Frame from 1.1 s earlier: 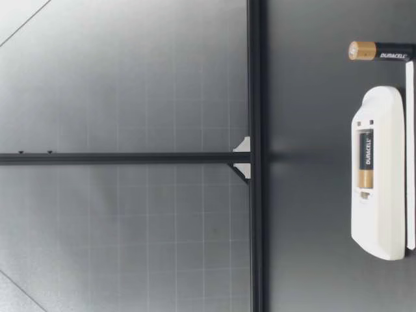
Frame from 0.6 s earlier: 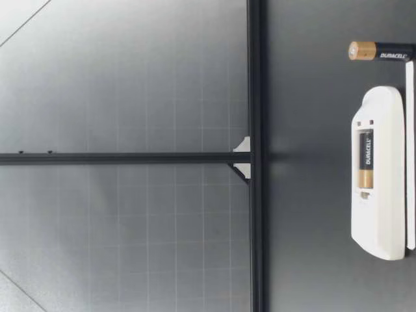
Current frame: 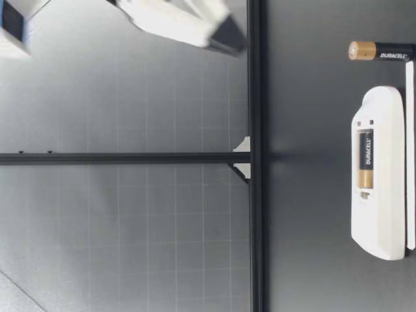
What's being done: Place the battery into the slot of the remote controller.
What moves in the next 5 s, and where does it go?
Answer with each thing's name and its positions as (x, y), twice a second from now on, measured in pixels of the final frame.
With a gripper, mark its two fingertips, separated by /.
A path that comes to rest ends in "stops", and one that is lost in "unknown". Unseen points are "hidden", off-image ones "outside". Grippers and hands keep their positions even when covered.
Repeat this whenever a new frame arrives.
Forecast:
black and copper Duracell battery: (382, 51) (382, 51) (382, 51) (382, 51) (339, 90) (297, 129) (319, 140) (346, 147) (359, 151) (368, 154) (368, 154)
robot's left gripper: outside outside outside outside outside (238, 283)/(238, 283) (325, 239)/(325, 239) (346, 237)/(346, 237) stops
robot's right gripper: (208, 43)/(208, 43) (301, 44)/(279, 58) (346, 40)/(317, 55) (349, 46)/(329, 55) (335, 51)/(326, 54) (243, 112)/(240, 113) (284, 125)/(279, 124) (311, 131)/(305, 130) (331, 136)/(323, 134) (338, 143)/(317, 139) (262, 128)/(279, 112)

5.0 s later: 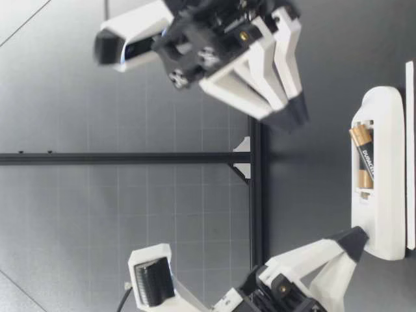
black and copper Duracell battery: (368, 154) (368, 154) (369, 156) (370, 159) (372, 161) stops
robot's left gripper: (348, 237)/(348, 237) (348, 237)/(348, 237) (347, 237)/(347, 237) (347, 237)/(347, 237) (348, 238)/(348, 238) (309, 171)/(309, 171) (353, 154)/(353, 154) (326, 158)/(326, 158) (209, 177)/(209, 177) (204, 179)/(204, 179) (204, 200)/(204, 200)
robot's right gripper: (262, 128)/(279, 112) (289, 96)/(290, 95) (309, 117)/(309, 116) (327, 124)/(327, 123) (333, 116)/(333, 116) (256, 90)/(257, 90) (254, 76)/(254, 76) (230, 81)/(230, 81) (172, 87)/(172, 87) (161, 93)/(161, 93) (166, 98)/(166, 98)

